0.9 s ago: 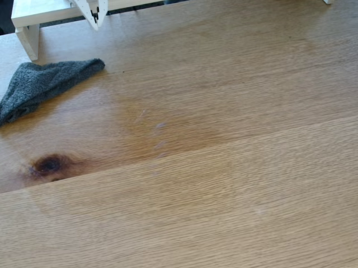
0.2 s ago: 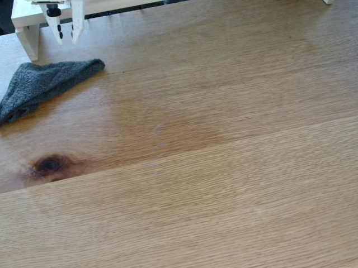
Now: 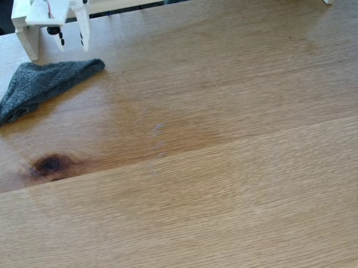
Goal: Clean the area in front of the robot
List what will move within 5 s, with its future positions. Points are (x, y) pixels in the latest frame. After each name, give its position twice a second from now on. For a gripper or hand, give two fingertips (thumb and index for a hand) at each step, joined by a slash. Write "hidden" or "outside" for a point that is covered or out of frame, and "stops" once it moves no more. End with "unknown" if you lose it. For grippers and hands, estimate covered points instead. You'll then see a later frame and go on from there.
dark grey cloth: (42, 86) (42, 86) (42, 86) (54, 82) (91, 71) (132, 63) (142, 73) (148, 80) (148, 83) (151, 96) (162, 121)
white robot gripper: (62, 51)/(86, 51) (9, 62)/(37, 69) (23, 75)/(50, 83) (41, 70)/(54, 73) (80, 59)/(88, 59) (121, 50)/(127, 50) (128, 63)/(135, 61) (132, 70)/(140, 69) (132, 74)/(139, 72) (135, 87)/(142, 85) (144, 110)/(151, 108)

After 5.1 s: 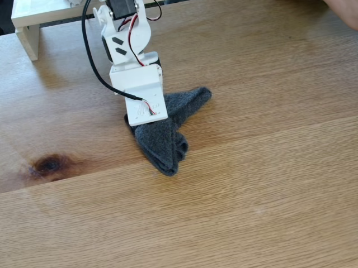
dark grey cloth: (164, 126) (126, 133) (173, 116) (180, 138) (153, 150) (117, 154) (101, 158) (81, 149) (47, 95) (37, 82) (39, 88)
white robot gripper: (145, 114)/(153, 112) (111, 122)/(119, 122) (158, 103)/(166, 100) (160, 128)/(168, 125) (134, 138)/(142, 136) (101, 140)/(109, 139) (83, 145)/(91, 145) (62, 138)/(70, 138) (28, 84)/(36, 85) (10, 68)/(30, 72) (35, 66)/(48, 68)
human hand: outside (345, 16)/(357, 20) outside (357, 51)/(357, 42) outside outside outside (336, 3)/(349, 4) outside outside outside

